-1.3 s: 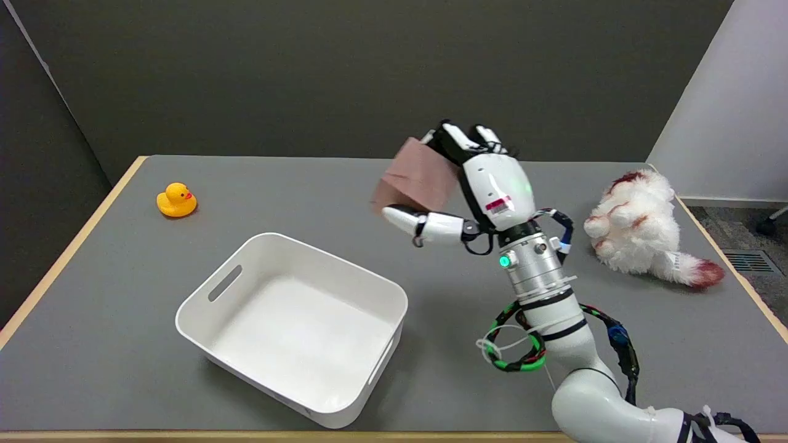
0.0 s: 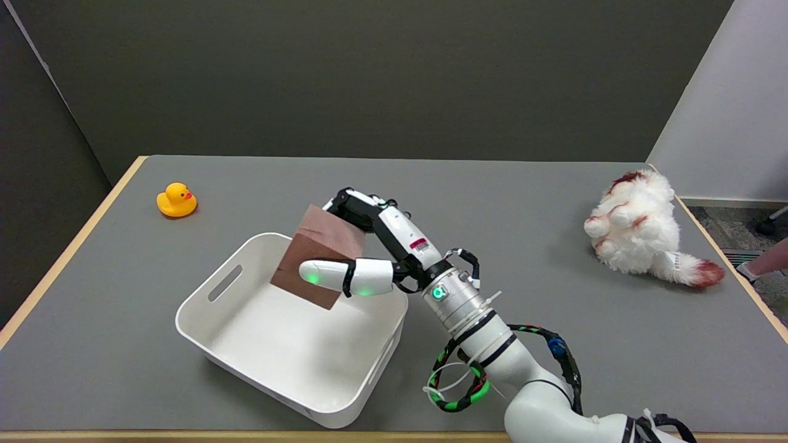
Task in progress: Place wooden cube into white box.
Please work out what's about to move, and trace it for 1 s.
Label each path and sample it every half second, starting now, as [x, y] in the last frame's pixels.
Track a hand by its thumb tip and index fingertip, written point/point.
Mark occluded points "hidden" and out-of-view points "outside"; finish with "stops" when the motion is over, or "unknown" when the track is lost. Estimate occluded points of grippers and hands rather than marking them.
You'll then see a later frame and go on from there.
brown wooden cube: [318, 256] [329, 264] [323, 342]
white robot hand: [302, 269]/[325, 209] [310, 270]/[325, 210] [316, 256]/[333, 183]

